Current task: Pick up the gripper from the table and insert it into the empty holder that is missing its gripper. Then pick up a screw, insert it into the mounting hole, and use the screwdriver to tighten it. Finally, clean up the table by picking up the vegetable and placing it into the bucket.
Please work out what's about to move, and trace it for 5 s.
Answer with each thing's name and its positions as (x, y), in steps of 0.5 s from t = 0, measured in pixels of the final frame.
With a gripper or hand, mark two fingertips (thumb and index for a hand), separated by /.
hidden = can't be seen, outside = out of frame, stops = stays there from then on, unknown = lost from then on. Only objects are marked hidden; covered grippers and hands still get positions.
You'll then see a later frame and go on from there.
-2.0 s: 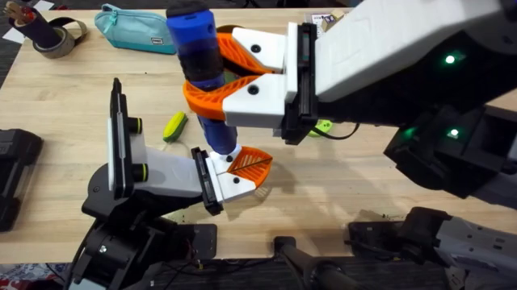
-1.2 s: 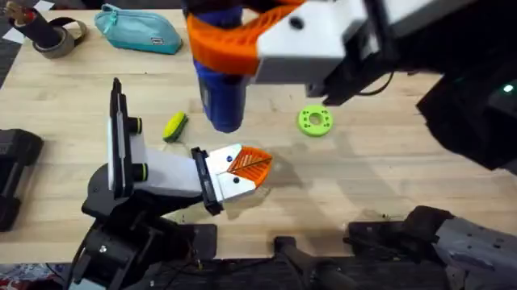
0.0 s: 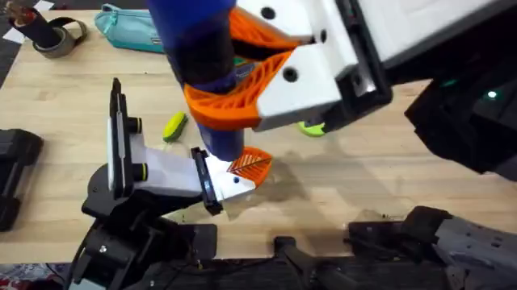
blue electric screwdriver: (204, 61) (190, 81) (188, 81) (192, 85) (195, 89) (197, 93) (198, 93) (197, 91) (197, 89) (200, 90) (203, 87)
robot's right gripper: (176, 77)/(175, 72) (164, 95)/(164, 91) (167, 96)/(166, 92) (175, 102)/(174, 99) (176, 104)/(175, 101) (177, 106)/(177, 103) (178, 106)/(177, 103) (178, 103)/(177, 100) (179, 101)/(178, 98) (182, 101)/(181, 97) (185, 101)/(184, 98)

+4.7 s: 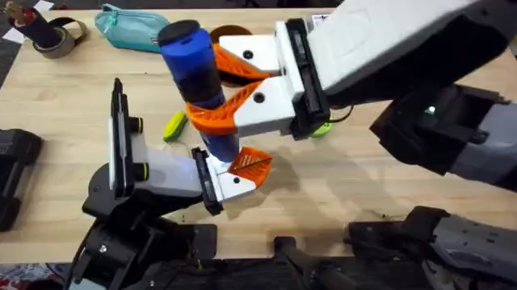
blue electric screwdriver: (201, 90) (205, 86) (206, 60) (206, 20) (212, 34) (218, 43) (221, 47) (221, 47) (251, 63) (290, 84) (271, 146)
hand on the left: outside outside outside outside outside outside outside (280, 89)/(217, 74) (290, 109)/(240, 91) (302, 135)/(269, 112) (281, 186)/(254, 165)
hand on the right: outside outside outside outside outside outside outside outside outside (376, 233)/(385, 212) (287, 170)/(288, 154)
robot's right gripper: (183, 101)/(182, 98) (185, 100)/(185, 97) outside outside outside (178, 31)/(178, 28) stops

